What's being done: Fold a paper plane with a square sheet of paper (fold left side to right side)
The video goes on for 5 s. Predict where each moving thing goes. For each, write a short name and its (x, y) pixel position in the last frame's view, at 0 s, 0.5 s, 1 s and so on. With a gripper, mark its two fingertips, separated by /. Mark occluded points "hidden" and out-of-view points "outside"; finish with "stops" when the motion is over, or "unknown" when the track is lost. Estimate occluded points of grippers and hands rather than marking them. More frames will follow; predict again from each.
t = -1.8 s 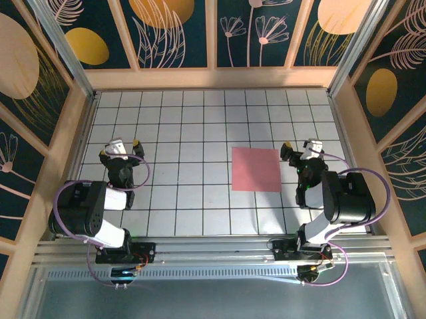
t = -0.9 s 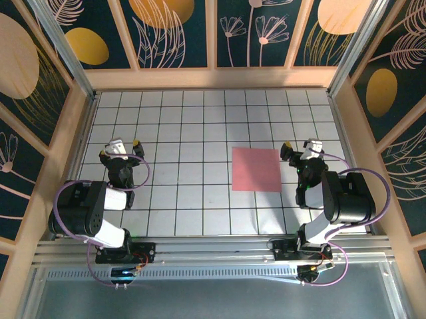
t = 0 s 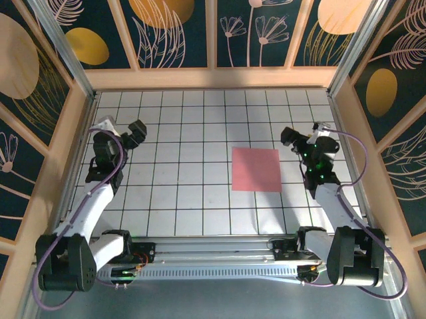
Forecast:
pink square paper: (256, 169) (256, 169) (248, 169) (227, 172) (215, 173) (214, 173) (214, 173) (214, 172) (213, 170) (222, 157) (228, 142)
robot's left gripper: (119, 133)/(138, 122) (162, 155)/(176, 144) (159, 154)/(174, 143) (157, 153)/(171, 142) (158, 153)/(172, 143) (185, 170)/(192, 166) (197, 180)/(204, 177) (198, 180)/(203, 178) (199, 179)/(204, 176) (177, 157)/(185, 151) (181, 143)/(187, 141)
robot's right gripper: (287, 129)/(307, 136) (246, 158)/(260, 165) (230, 158)/(244, 163) (202, 162)/(217, 168) (194, 159)/(208, 167) (216, 155)/(236, 159) (217, 157)/(237, 158) (213, 163)/(233, 162) (213, 170)/(225, 169) (220, 162)/(226, 163) (228, 140)/(231, 140)

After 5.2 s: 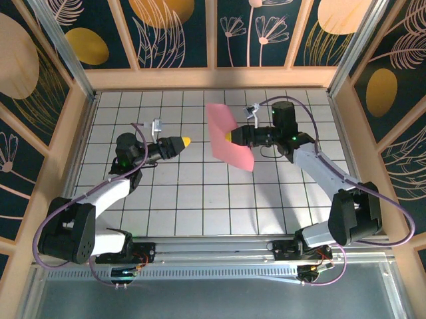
pink square paper: (228, 138) (213, 138) (210, 137) (210, 143) (207, 158) (206, 164) (205, 164) (209, 163) (215, 161) stops
robot's left gripper: (184, 140)/(189, 140) (193, 131)/(196, 134) (195, 131)/(195, 132) (197, 137)/(197, 137) (193, 158)/(193, 158) (190, 162)/(190, 162) (189, 161)/(192, 160) (195, 155)/(204, 152) (208, 156)/(218, 152) (212, 155)/(216, 154) (213, 155)/(213, 155)
robot's right gripper: (225, 138)/(227, 138) (211, 138)/(212, 137) (212, 137)/(213, 136) (224, 132)/(232, 132) (231, 150)/(238, 153) (226, 162)/(228, 163) (227, 166)/(228, 166) stops

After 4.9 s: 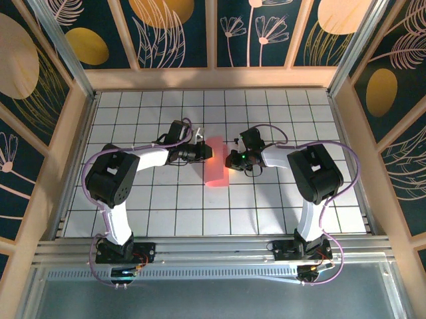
robot's left gripper: (213, 155)/(214, 155) (212, 157)/(212, 157) (212, 157)/(212, 157) (212, 157)/(212, 157) (211, 157)/(212, 157) (201, 156)/(208, 154) (202, 163)/(210, 161) stops
robot's right gripper: (226, 166)/(227, 166) (225, 166)/(226, 166) (228, 156)/(235, 159) (217, 158)/(224, 162) (217, 161)/(218, 161) (221, 164)/(221, 164) (221, 164)/(221, 164) (223, 161)/(228, 163) (238, 154)/(246, 156) stops

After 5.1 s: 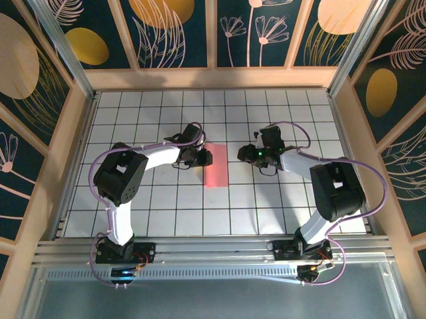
robot's left gripper: (202, 163)/(209, 162) (202, 163)/(209, 162) (202, 163)/(210, 162) (202, 163)/(209, 162) (202, 163)/(209, 162) (202, 163)/(210, 162) (202, 163)/(210, 162) (202, 163)/(210, 162) (194, 153)/(205, 152) (209, 162)/(210, 162) (206, 169)/(207, 168)
robot's right gripper: (239, 156)/(247, 159) (239, 156)/(247, 159) (239, 157)/(247, 159) (236, 157)/(243, 159) (227, 162)/(234, 164) (223, 163)/(229, 165) (219, 164)/(222, 165) (220, 167)/(222, 167) stops

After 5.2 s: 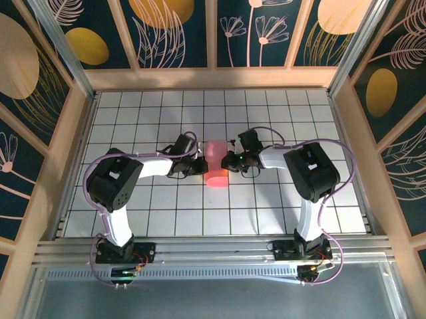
robot's left gripper: (206, 169)/(207, 169) (198, 169)/(198, 169) (209, 167)/(209, 167) (209, 170)/(209, 170) (209, 170)/(209, 170) (209, 170)/(209, 170) (209, 170)/(209, 170) (204, 179)/(204, 179) (201, 188)/(201, 188) (210, 172)/(210, 172) (211, 179)/(211, 179)
robot's right gripper: (222, 168)/(222, 168) (221, 168)/(222, 168) (221, 168)/(222, 168) (221, 168)/(222, 168) (221, 167)/(221, 167) (214, 157)/(214, 157) (214, 160)/(215, 160) stops

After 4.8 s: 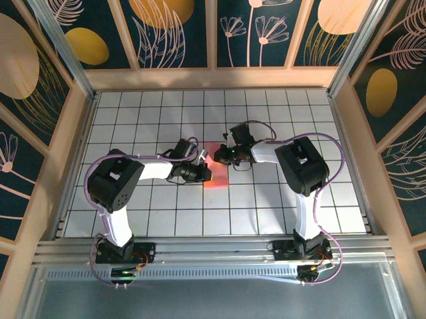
robot's left gripper: (211, 179)/(211, 179) (209, 183)/(209, 183) (204, 187)/(204, 187) (208, 176)/(208, 176) (209, 177)/(209, 177) (209, 177)/(209, 177) (209, 177)/(209, 177) (212, 169)/(212, 169) (212, 169)/(212, 169) (210, 166)/(210, 166) (210, 158)/(210, 158)
robot's right gripper: (215, 160)/(215, 160) (215, 161)/(215, 161) (215, 160)/(215, 161) (215, 161)/(215, 161) (215, 160)/(215, 160) (219, 159)/(219, 159) (217, 179)/(218, 179) (218, 179)/(218, 179) (218, 179)/(218, 179) (218, 179)/(218, 179) (217, 176)/(217, 176)

